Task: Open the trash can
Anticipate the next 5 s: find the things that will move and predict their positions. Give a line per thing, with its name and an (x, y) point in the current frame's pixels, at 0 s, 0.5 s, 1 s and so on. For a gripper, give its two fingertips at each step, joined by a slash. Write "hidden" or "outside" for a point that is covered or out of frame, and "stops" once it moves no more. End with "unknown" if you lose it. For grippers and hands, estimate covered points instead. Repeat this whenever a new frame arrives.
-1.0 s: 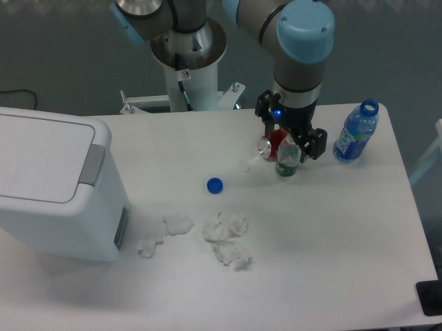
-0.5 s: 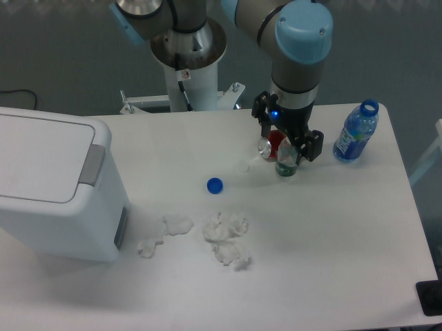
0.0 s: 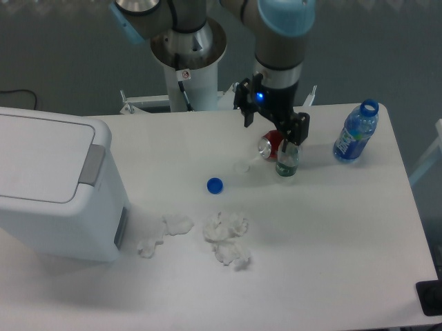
white trash can lid: (41, 158) (41, 158) (41, 158) (41, 158) (41, 158) (41, 158) (41, 158) (41, 158) (41, 158) (36, 149) (19, 121)
gripper: (285, 149)/(251, 126) (251, 140)/(226, 127) (197, 138)/(196, 138) (167, 154)/(167, 154) (150, 163)/(150, 163) (115, 162)/(115, 162) (98, 160)/(98, 160) (96, 158)/(96, 158) (94, 162)/(94, 162) (94, 165)/(94, 165) (95, 166)/(95, 166)

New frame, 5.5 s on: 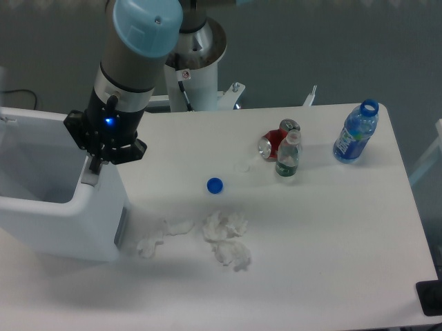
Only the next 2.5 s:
gripper: (96, 167)/(96, 167) (95, 166)/(95, 166) (108, 176)/(89, 167) (161, 184)/(111, 166) (212, 186)/(171, 168) (236, 212)/(204, 185)

